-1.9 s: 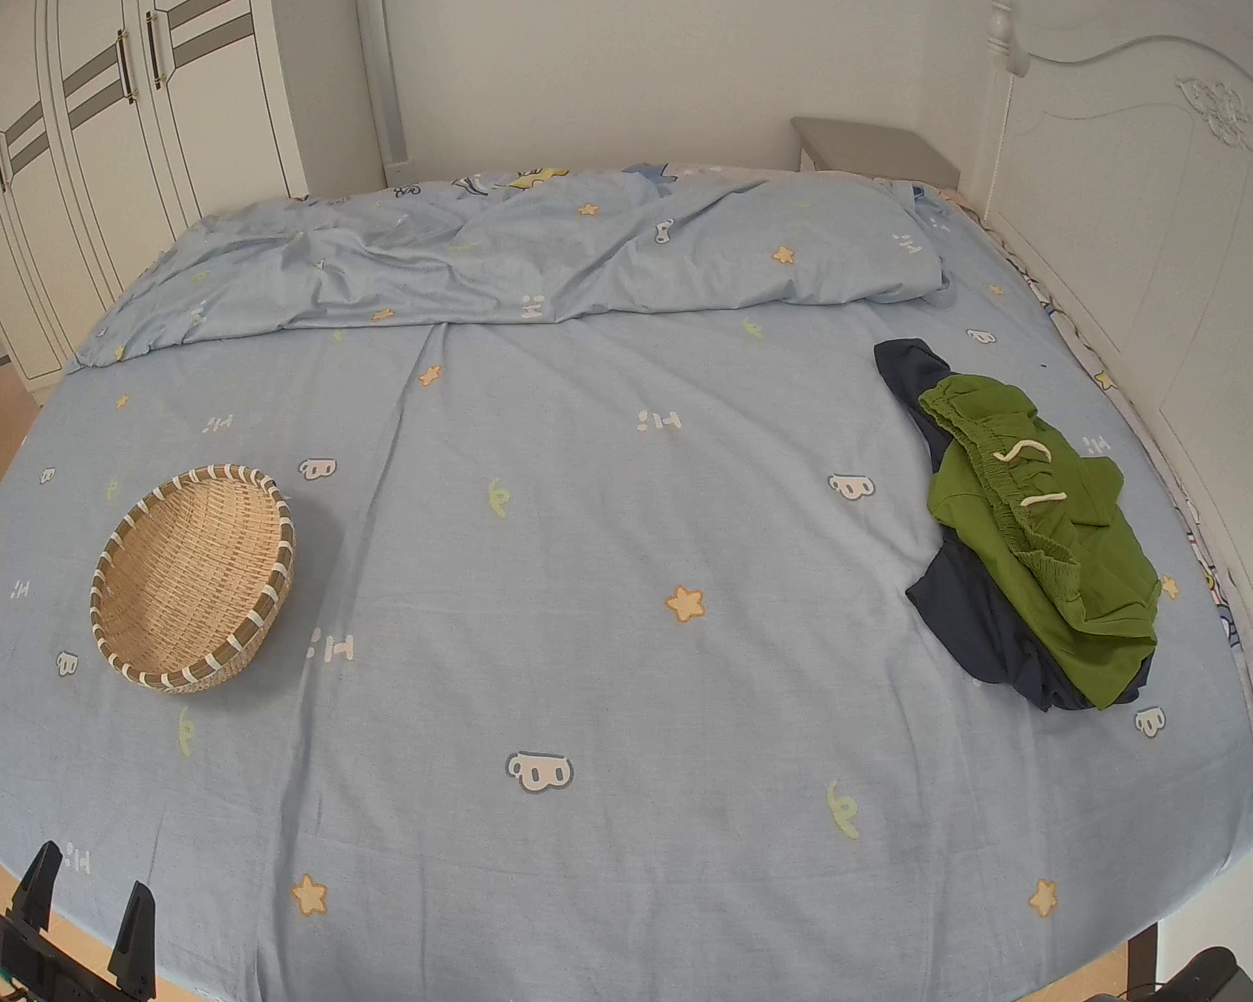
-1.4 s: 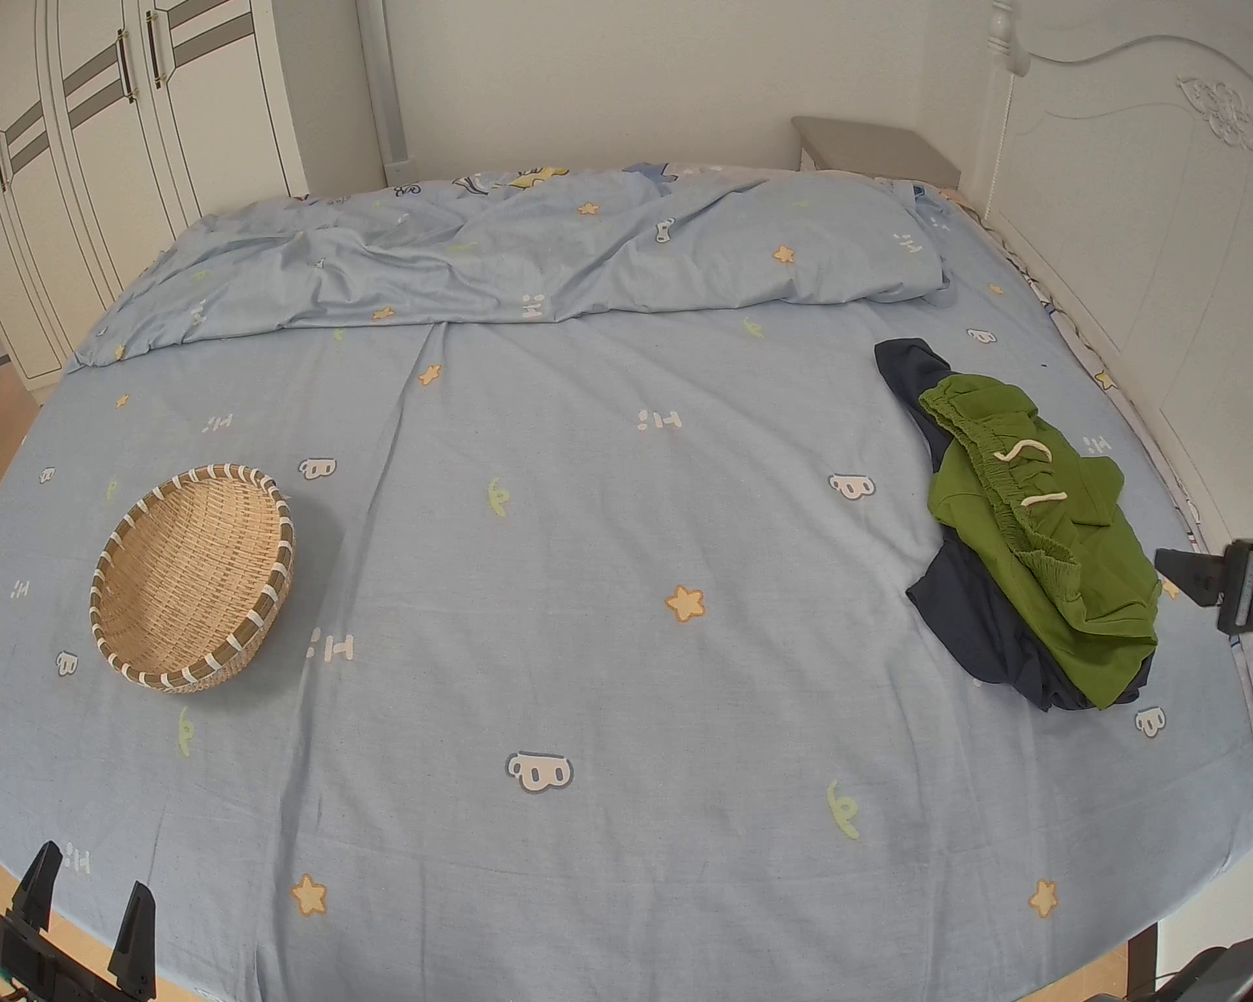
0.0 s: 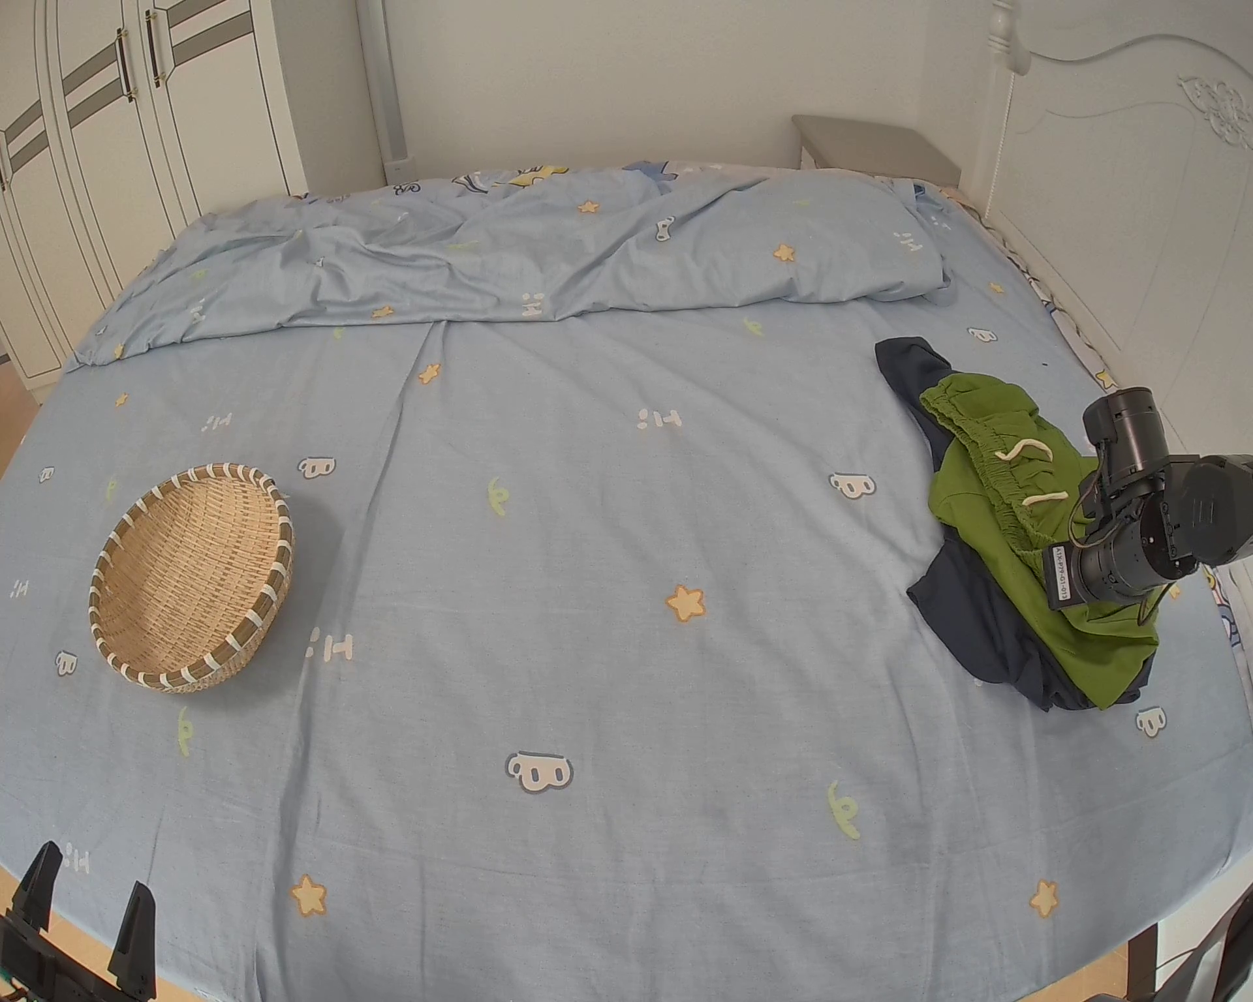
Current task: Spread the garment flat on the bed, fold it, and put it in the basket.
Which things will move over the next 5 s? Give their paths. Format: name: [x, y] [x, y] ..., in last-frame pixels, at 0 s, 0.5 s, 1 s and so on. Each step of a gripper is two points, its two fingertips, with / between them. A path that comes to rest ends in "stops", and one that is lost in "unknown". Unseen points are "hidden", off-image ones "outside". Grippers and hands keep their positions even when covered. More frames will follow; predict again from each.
green drawstring shorts: [1046, 534] [1020, 544] [994, 554] [936, 580] [789, 660] [728, 699] [720, 707] stops
robot's left gripper: [51, 838]/[136, 881] [51, 838]/[136, 881] [51, 838]/[136, 881] [51, 838]/[136, 881] [51, 838]/[136, 881] [51, 838]/[136, 881] [51, 838]/[136, 881] [53, 838]/[140, 884] outside/[19, 807] [166, 691]/[246, 736] [284, 731]/[372, 788]
robot's right gripper: [1053, 585]/[1072, 581] [1057, 561]/[1067, 559] [972, 518]/[984, 518] [726, 476]/[744, 478] [419, 556]/[441, 555] [401, 675]/[479, 661] [439, 662]/[593, 639] [789, 667]/[901, 663] [962, 761]/[1032, 752] [992, 729]/[1047, 737] [984, 716]/[1038, 711]

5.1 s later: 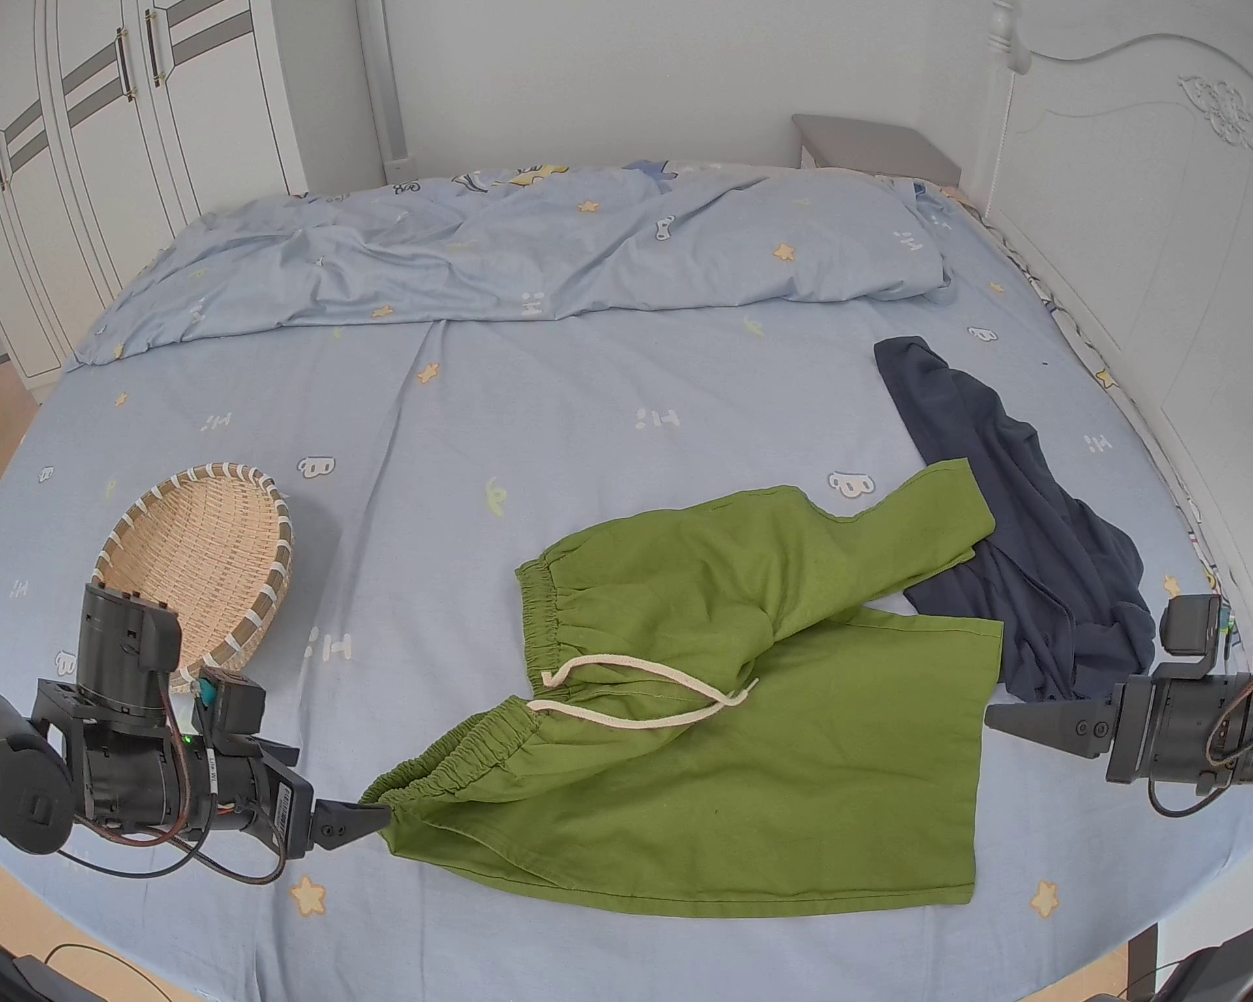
green drawstring shorts: [720, 707] [720, 707] [720, 707] [718, 707] [677, 738] [661, 747] [655, 749] [654, 749] [654, 751] [650, 775] [642, 789]
robot's left gripper: [295, 748]/[382, 803] [340, 771]/[421, 824] [373, 786]/[423, 817] [385, 808]/[393, 812] [340, 877]/[345, 878] [318, 882]/[322, 882] [310, 884]/[315, 884] [311, 885]/[315, 885] [311, 886]/[315, 886] [304, 928]/[311, 929] [301, 949]/[309, 950]
robot's right gripper: [983, 719]/[1037, 713] [979, 730]/[1033, 721] [976, 728]/[1030, 720] [973, 770]/[1029, 758] [958, 929]/[1016, 897] [916, 924]/[967, 897] [888, 903]/[939, 880] [880, 916]/[924, 896] [905, 909]/[909, 907] [938, 940]/[942, 938] [939, 952]/[943, 950]

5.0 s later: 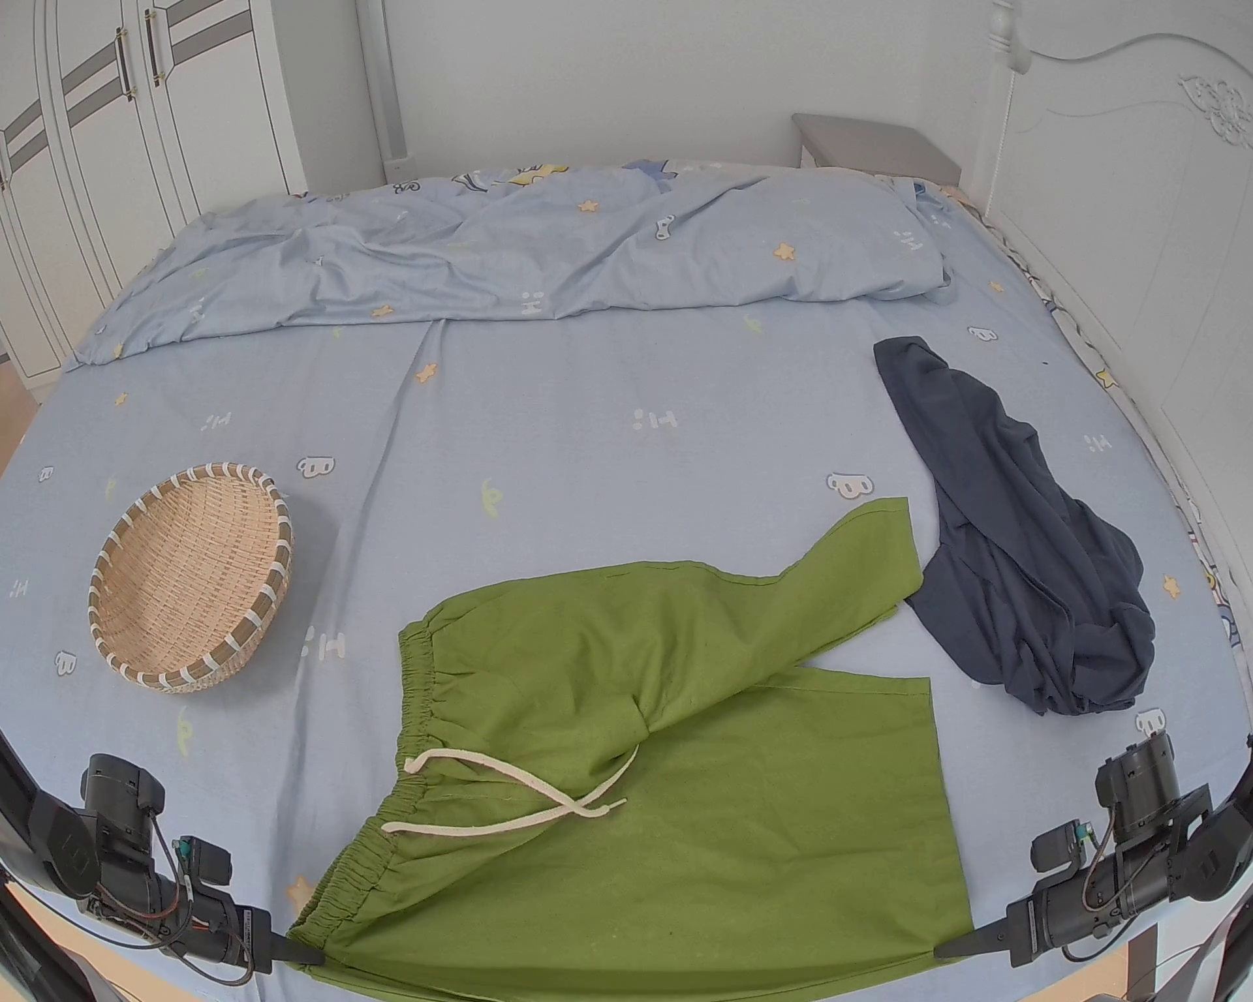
green drawstring shorts: [642, 789] [624, 800] [624, 800] [624, 800] [624, 800] [624, 800] [624, 800] [624, 800] [624, 798] [619, 795] [597, 773]
robot's left gripper: [301, 949]/[309, 950] [292, 956]/[299, 958] [268, 949]/[325, 963] [255, 895]/[315, 898] [245, 775]/[287, 754] [317, 622]/[365, 584] [362, 625]/[415, 588] [382, 646]/[435, 611] [406, 636]/[421, 627] [391, 621]/[398, 617] [342, 578]/[348, 573]
robot's right gripper: [939, 952]/[943, 950] [941, 962]/[943, 961] [911, 978]/[960, 952] [912, 931]/[960, 901] [942, 836]/[987, 802] [934, 550]/[980, 533] [904, 508]/[953, 498] [892, 518]/[942, 509] [885, 529]/[934, 519] [886, 528]/[935, 518] [876, 541]/[926, 534]

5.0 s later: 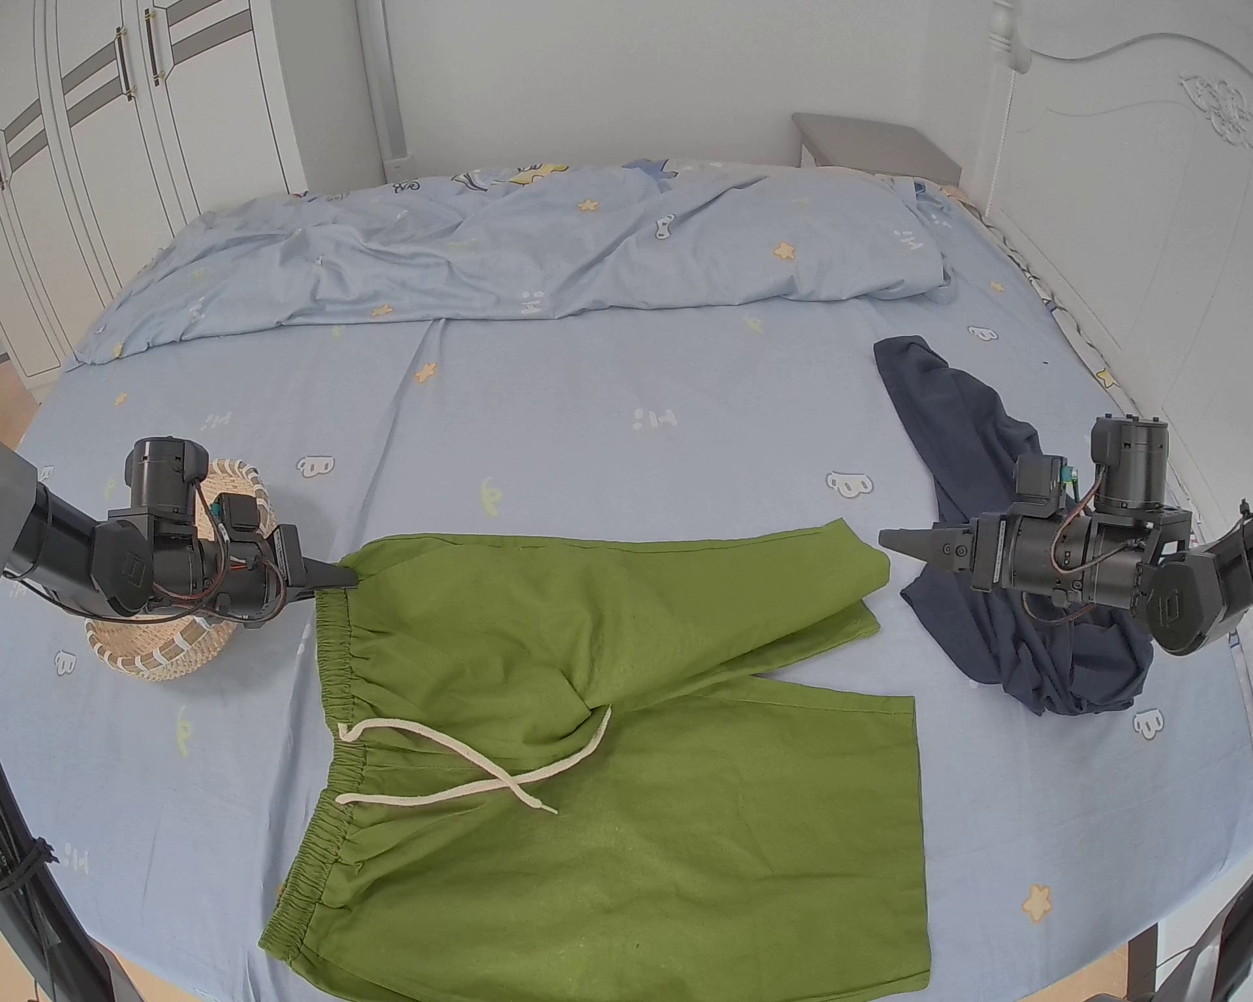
robot's right gripper: [876, 541]/[926, 534] [843, 603]/[892, 603] [830, 620]/[877, 622] [829, 613]/[873, 646] [817, 588]/[855, 648] [831, 612]/[872, 645] [863, 461]/[906, 488] [822, 484]/[871, 495] [799, 520]/[847, 529] [804, 533]/[815, 535] [816, 516]/[820, 517]

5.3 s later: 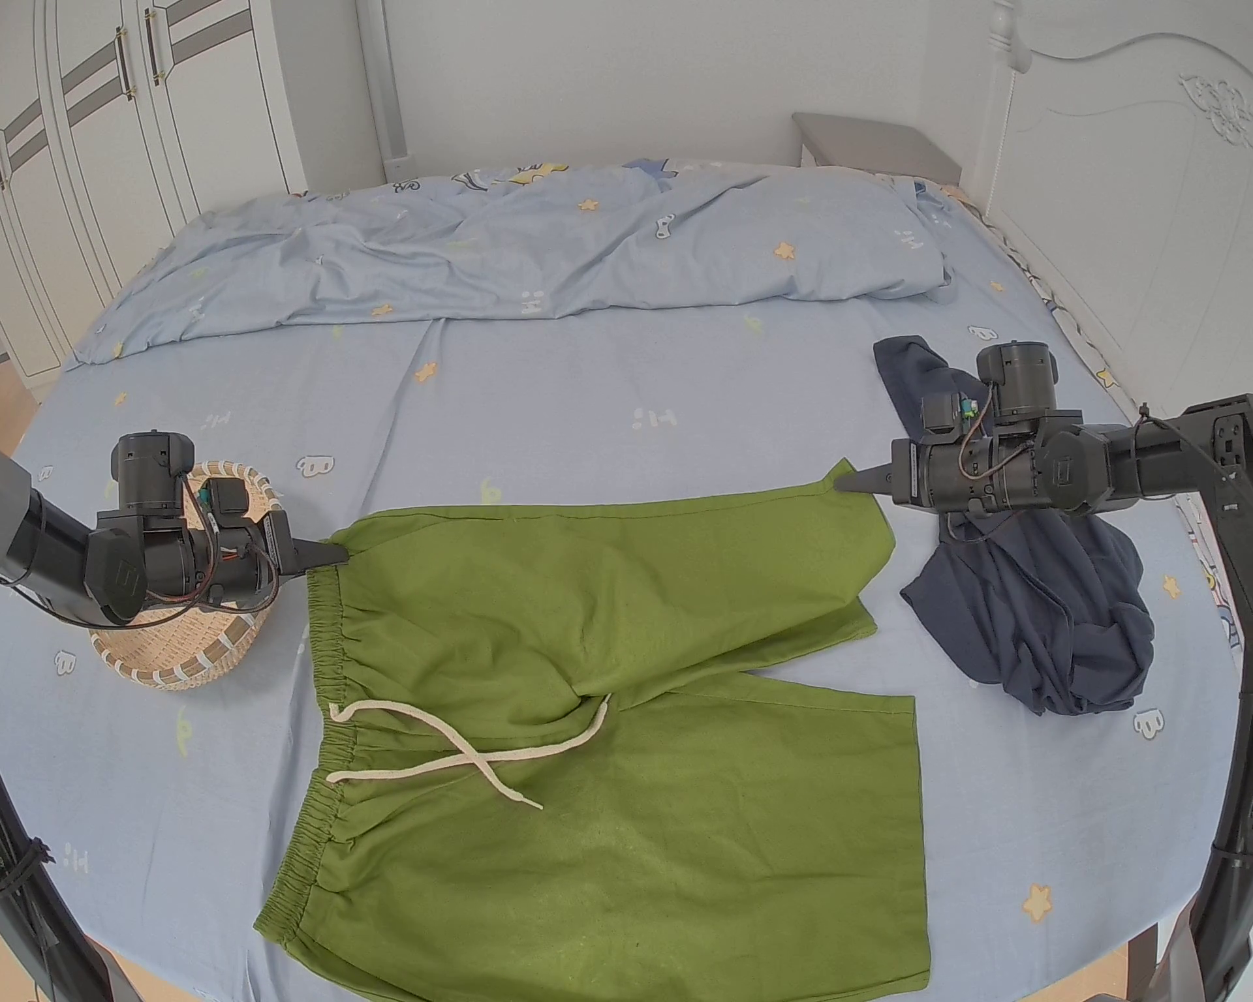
green drawstring shorts: [599, 754] [601, 735] [607, 732] [610, 725] [609, 716] [604, 702] [600, 706] [601, 721] stops
robot's left gripper: [332, 553]/[338, 549] [319, 537]/[325, 533] [318, 539]/[324, 535] [322, 542]/[328, 538] [316, 523]/[322, 519] [317, 504]/[323, 501] [319, 494]/[325, 491] [325, 502]/[331, 499] [310, 513]/[363, 488] [295, 484]/[350, 450] [264, 681]/[314, 642]
robot's right gripper: [832, 487]/[835, 488] [856, 462]/[859, 463] [892, 483]/[895, 483] [918, 485]/[921, 484] [898, 428]/[901, 428] [862, 405]/[865, 406] [845, 426]/[848, 427] [831, 446]/[839, 449] [803, 446]/[852, 464] [848, 450]/[900, 480] [913, 624]/[965, 651]

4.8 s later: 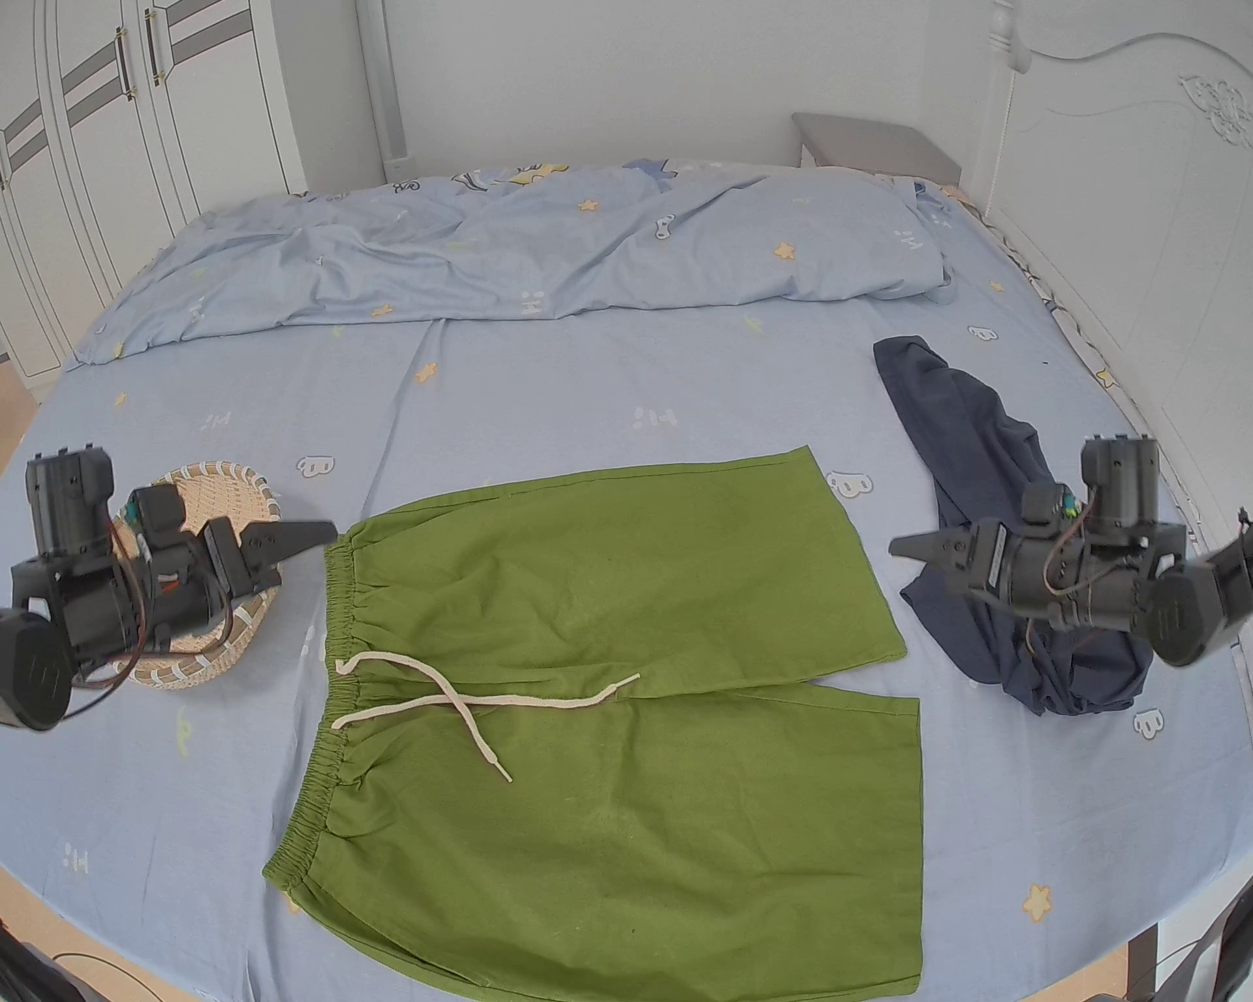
robot's left gripper: [273, 568]/[325, 526] [262, 856]/[311, 828] [269, 901]/[325, 878] [260, 891]/[313, 869] [277, 869]/[324, 849] [306, 863]/[312, 861] stops
robot's right gripper: [886, 552]/[940, 583] [941, 686]/[988, 702] [949, 698]/[992, 709] [944, 706]/[989, 717] [939, 717]/[986, 727] [938, 728]/[985, 738] [929, 957]/[981, 929] [907, 999]/[949, 964] [882, 995]/[929, 962] outside/[914, 974] outside/[905, 969]

